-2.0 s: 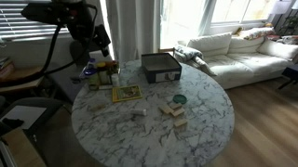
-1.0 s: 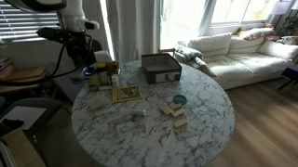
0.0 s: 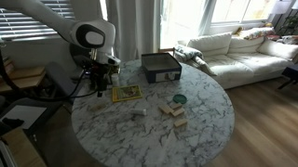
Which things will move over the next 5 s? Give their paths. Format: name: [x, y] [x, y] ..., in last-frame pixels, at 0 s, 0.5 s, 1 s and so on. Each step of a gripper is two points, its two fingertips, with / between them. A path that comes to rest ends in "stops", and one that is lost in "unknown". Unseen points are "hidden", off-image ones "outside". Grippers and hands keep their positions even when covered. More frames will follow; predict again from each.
wooden block: [97, 108] [97, 108] [97, 108] [97, 108] [97, 108] [98, 108] [100, 105] [100, 97] [94, 88] stops
gripper: [100, 97]/[93, 90] [103, 106]/[97, 97] [104, 107]/[98, 98] [102, 108]/[98, 101] [103, 111]/[98, 102] [100, 109]/[98, 105] [101, 108]/[100, 105] [105, 100]/[102, 97] [97, 89]/[93, 87] [95, 88]/[91, 86] [98, 89]/[94, 88]

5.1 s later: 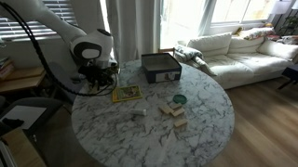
gripper: [98, 90]/[94, 88] [101, 89]/[97, 87] [102, 87]/[98, 86] [103, 88]/[98, 87] [104, 88]/[99, 87] [102, 88]/[98, 87] [102, 90]/[98, 89] [101, 89]/[97, 88] [103, 90]/[98, 89] [106, 90]/[95, 87] [107, 88]/[94, 85]

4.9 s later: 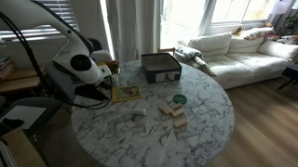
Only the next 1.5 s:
gripper: [107, 89]/[94, 86] [104, 92]/[90, 87] [98, 89]/[86, 81] [97, 71]/[88, 62]

